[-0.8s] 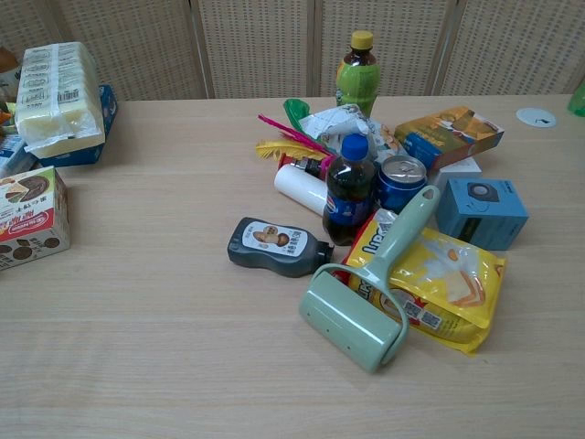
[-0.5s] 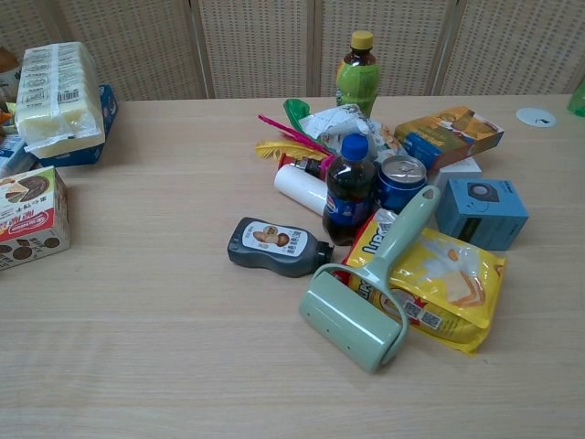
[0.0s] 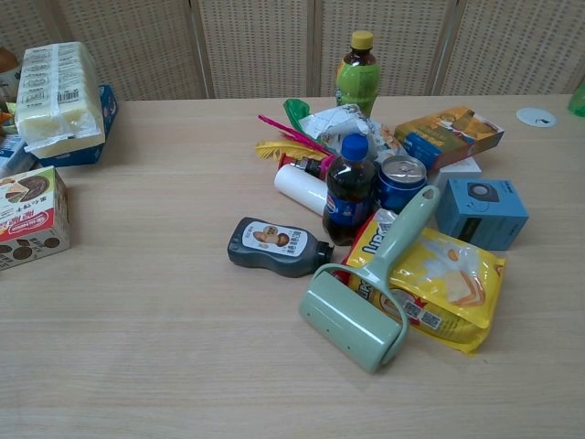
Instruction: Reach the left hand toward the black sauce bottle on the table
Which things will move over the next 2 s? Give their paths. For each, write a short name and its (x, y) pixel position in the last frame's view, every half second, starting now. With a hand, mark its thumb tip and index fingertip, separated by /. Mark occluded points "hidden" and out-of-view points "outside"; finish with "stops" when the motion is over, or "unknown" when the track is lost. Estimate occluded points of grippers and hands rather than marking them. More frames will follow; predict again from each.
left robot hand: outside (149, 234)/(213, 128) (206, 262)/(264, 169) (244, 284)/(296, 200) (253, 292)/(299, 216)

